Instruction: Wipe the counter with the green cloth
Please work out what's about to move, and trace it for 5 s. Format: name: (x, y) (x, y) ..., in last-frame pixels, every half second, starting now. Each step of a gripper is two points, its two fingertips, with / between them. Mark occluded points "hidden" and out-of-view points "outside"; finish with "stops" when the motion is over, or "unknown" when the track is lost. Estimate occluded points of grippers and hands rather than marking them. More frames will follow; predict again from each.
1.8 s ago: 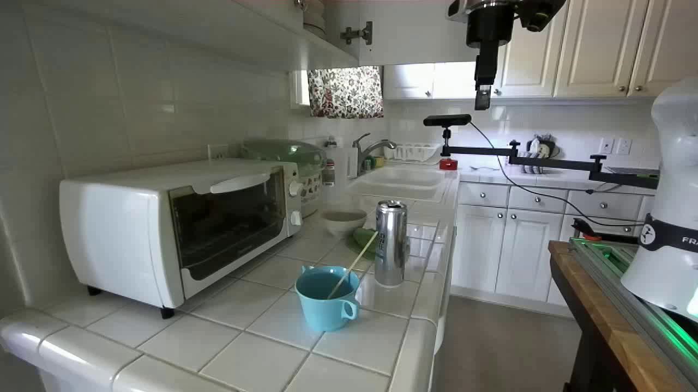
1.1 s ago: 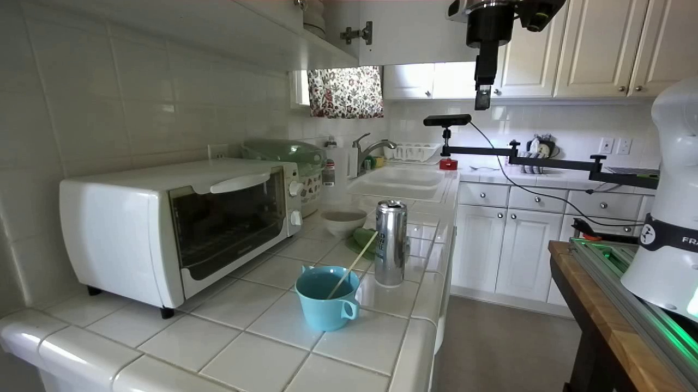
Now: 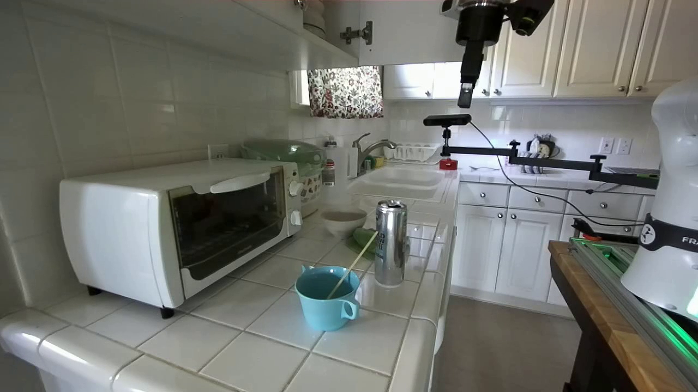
gripper: (463, 108)/(463, 107) (440, 121)/(434, 123) (429, 146)/(420, 150) (424, 170)/(415, 177) (421, 181)/(412, 190) (413, 192)/(403, 202) (402, 202)/(391, 212) (388, 216)/(376, 228) (386, 234)/(375, 248) (381, 241)/(376, 247) (380, 242)/(379, 243)

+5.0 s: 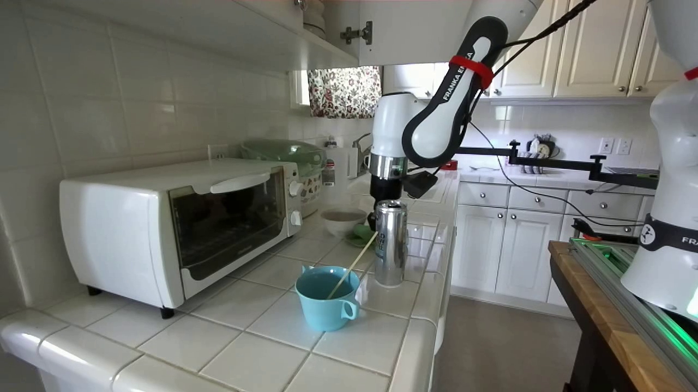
green cloth: (374, 240) (390, 231) (406, 223) (410, 217) (397, 208) (393, 215) (387, 223) (381, 227) (390, 225) (401, 221) (399, 223)
gripper: (380, 242)/(379, 243) (390, 234)/(389, 235) (404, 225)/(403, 226) (410, 217)/(409, 218) (398, 207)/(397, 207) (395, 214)/(393, 214) (388, 227)/(387, 227) (376, 237)/(375, 237) (391, 226)/(390, 227) (399, 224)/(398, 224) (386, 232)/(385, 233)

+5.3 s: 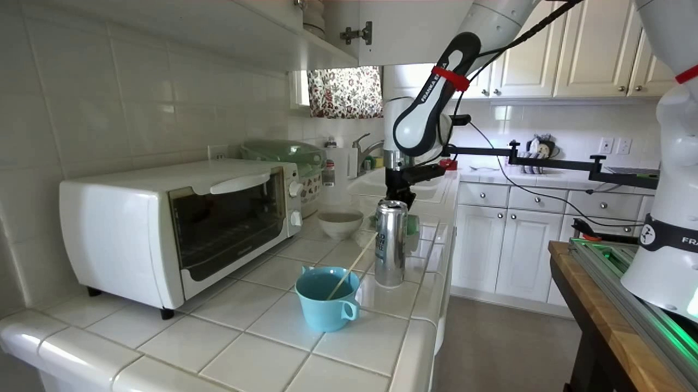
gripper: (398, 226)/(397, 226) (411, 221)/(409, 221) (393, 230)/(392, 230) (410, 219)/(408, 219) (406, 222)/(405, 222) (395, 229)/(393, 230) (411, 219)/(410, 219) (410, 218)/(408, 219) (414, 213)/(402, 217) (408, 193)/(388, 199) (415, 173)/(396, 180)

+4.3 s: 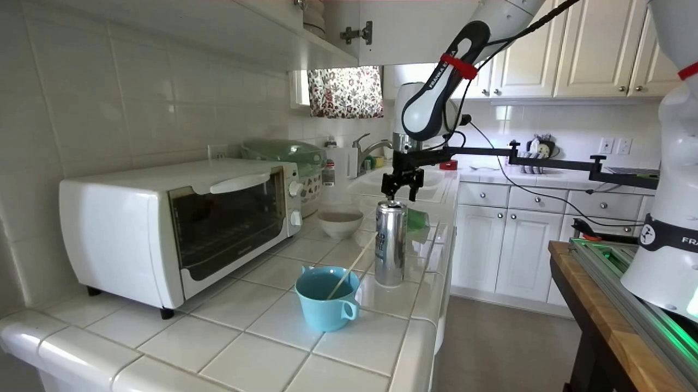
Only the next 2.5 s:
gripper: (411, 200)/(392, 206) (410, 181)/(391, 188) (434, 145)/(413, 146) (449, 121)/(427, 118) (442, 110)/(428, 110) (437, 111)/(427, 112)

